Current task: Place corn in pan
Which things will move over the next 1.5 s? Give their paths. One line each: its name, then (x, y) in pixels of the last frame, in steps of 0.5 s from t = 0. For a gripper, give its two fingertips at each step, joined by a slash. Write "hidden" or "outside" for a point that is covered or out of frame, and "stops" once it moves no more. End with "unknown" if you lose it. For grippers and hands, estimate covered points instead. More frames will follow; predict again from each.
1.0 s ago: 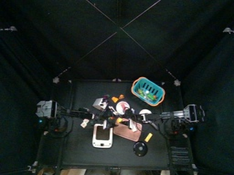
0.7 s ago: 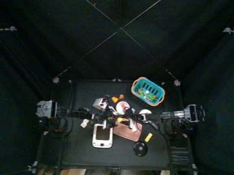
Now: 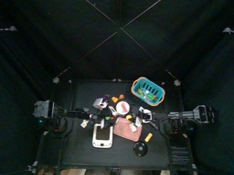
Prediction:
yellow toy corn: (129, 117) (140, 117) (144, 117) (144, 117)
robot's right gripper: (128, 120)/(130, 114) (138, 119)/(141, 114) (142, 118)/(146, 114) (141, 118)/(145, 113)

